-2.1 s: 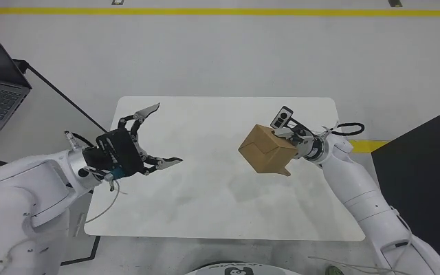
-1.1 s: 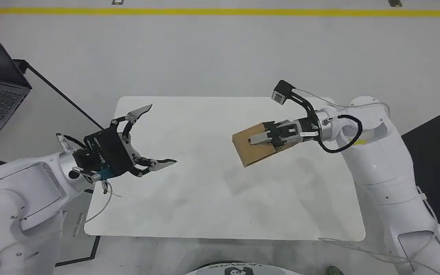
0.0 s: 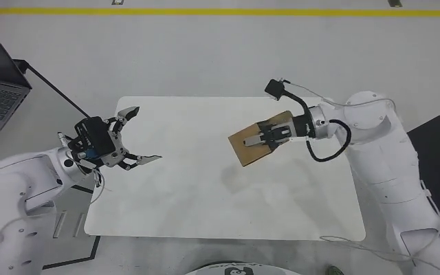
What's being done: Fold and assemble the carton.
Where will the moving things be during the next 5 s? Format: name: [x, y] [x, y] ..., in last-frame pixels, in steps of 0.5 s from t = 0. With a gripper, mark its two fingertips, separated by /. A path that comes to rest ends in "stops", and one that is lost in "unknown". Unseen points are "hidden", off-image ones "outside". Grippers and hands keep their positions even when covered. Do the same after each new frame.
brown cardboard carton: [262, 138] [256, 136] [251, 135] [246, 139] [242, 142] [240, 143] [235, 147] [231, 151] stops
robot's right gripper: [245, 143]/[245, 143] [240, 145]/[241, 145] [237, 155]/[237, 155] [238, 158]/[238, 158] [235, 159]/[235, 159] [233, 158]/[233, 158] [232, 163]/[232, 163] [227, 165]/[227, 164] [228, 166]/[228, 165] [227, 174]/[229, 158] [225, 178]/[232, 148]

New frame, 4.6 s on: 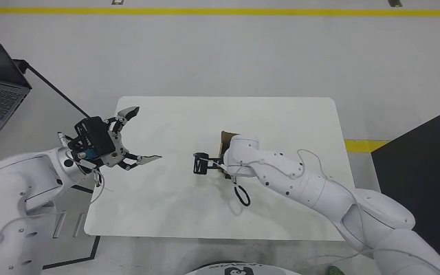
robot's left gripper: [135, 104]/[162, 159] [135, 104]/[162, 159] [135, 104]/[162, 159] [135, 104]/[162, 159] [135, 104]/[162, 159] [144, 115]/[166, 158] [168, 138]/[168, 139] [175, 143]/[175, 143] [187, 145]/[188, 145] [188, 145]/[189, 145] [189, 150]/[189, 150]
robot's right gripper: [226, 175]/[228, 156] [225, 180]/[234, 147] [227, 187]/[243, 148] [228, 177]/[247, 144] [241, 169]/[255, 151] [241, 169]/[255, 151] [249, 162]/[260, 155] [252, 154]/[254, 154] [246, 147]/[246, 147] [243, 143]/[243, 143] [243, 143]/[243, 143]

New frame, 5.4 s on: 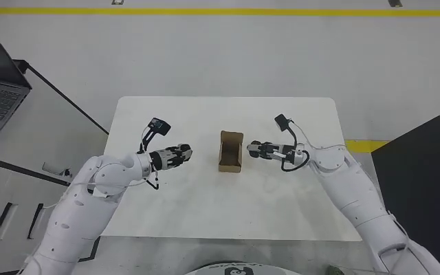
robot's left gripper: [192, 151]/[192, 152] [200, 155]/[200, 155] [207, 159]/[207, 159] [217, 158]/[217, 158] [219, 161]/[219, 161] [215, 157]/[215, 157] [224, 155]/[224, 155] stops
robot's right gripper: [248, 149]/[248, 149] [250, 150]/[250, 150] [247, 153]/[247, 153] [244, 155]/[244, 155] [241, 151]/[241, 151] [244, 148]/[244, 148] [241, 149]/[241, 149] [238, 150]/[238, 150] [235, 152]/[235, 152] stops

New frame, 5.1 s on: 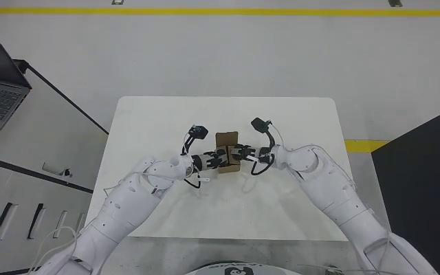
robot's left gripper: [227, 156]/[228, 156] [227, 157]/[227, 157] [227, 158]/[227, 158] [227, 157]/[228, 157] [227, 153]/[227, 153] [226, 152]/[226, 152] [227, 151]/[227, 151] [227, 151]/[227, 151] [226, 150]/[226, 150] [218, 153]/[229, 159] [213, 161]/[232, 172]
robot's right gripper: [232, 152]/[233, 152] [232, 152]/[232, 152] [232, 152]/[232, 152] [232, 152]/[233, 153] [234, 151]/[234, 151] [233, 149]/[233, 149] [233, 149]/[233, 149] [232, 150]/[232, 150] [232, 149]/[232, 149] [249, 133]/[253, 143] [240, 115]/[245, 130]

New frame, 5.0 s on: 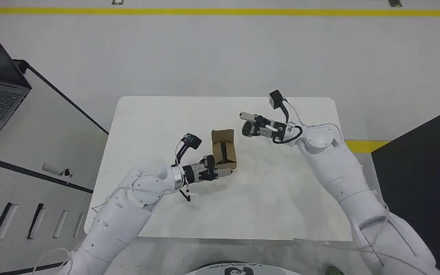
robot's left gripper: [213, 161]/[232, 172] [216, 166]/[234, 175] [211, 154]/[230, 160] [210, 149]/[229, 154] [213, 154]/[223, 156] [222, 150]/[223, 150] [208, 150]/[208, 150] [213, 150]/[213, 150] [217, 147]/[217, 147] [213, 149]/[213, 149] [214, 151]/[214, 151]
robot's right gripper: [240, 115]/[245, 130] [225, 114]/[231, 131] [230, 120]/[235, 138] [237, 123]/[240, 141] [237, 123]/[239, 140] [238, 128]/[240, 145] [239, 126]/[242, 142] [237, 128]/[240, 144] [241, 129]/[244, 145] [245, 129]/[248, 144] [245, 129]/[248, 144]

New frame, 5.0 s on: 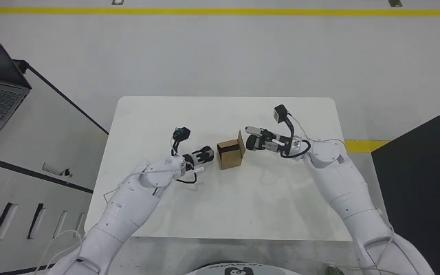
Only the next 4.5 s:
robot's right gripper: [245, 129]/[248, 144] [245, 129]/[248, 144] [245, 129]/[248, 144] [245, 129]/[248, 144] [245, 129]/[248, 144] [243, 130]/[253, 141] [243, 130]/[257, 136] [247, 140]/[262, 142] [241, 138]/[248, 137] [236, 137]/[244, 135]

